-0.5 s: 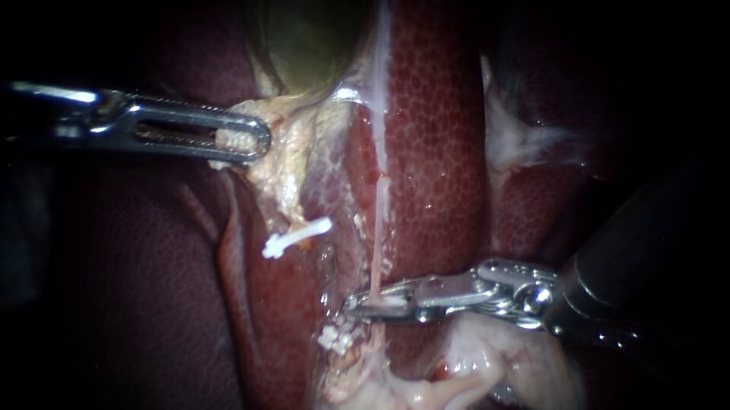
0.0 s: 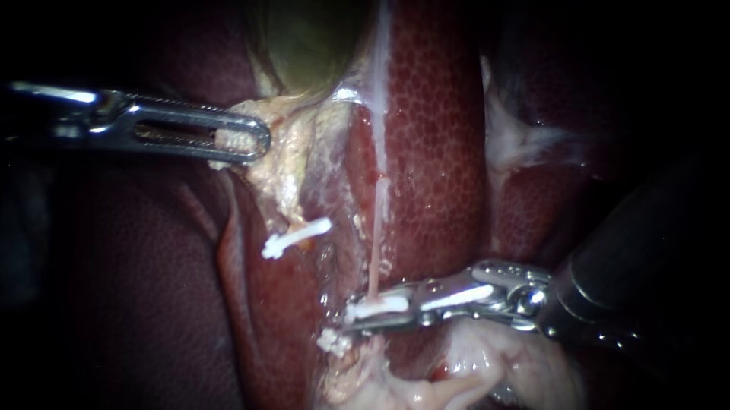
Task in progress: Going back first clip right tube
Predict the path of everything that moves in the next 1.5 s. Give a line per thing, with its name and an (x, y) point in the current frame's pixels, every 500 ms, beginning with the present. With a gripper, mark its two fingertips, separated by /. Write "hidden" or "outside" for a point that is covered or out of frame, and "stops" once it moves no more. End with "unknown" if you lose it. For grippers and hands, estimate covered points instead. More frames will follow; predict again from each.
right gripper: (349, 302)/(343, 326) (388, 272)/(381, 327) (417, 224)/(420, 289) (431, 201)/(434, 272)

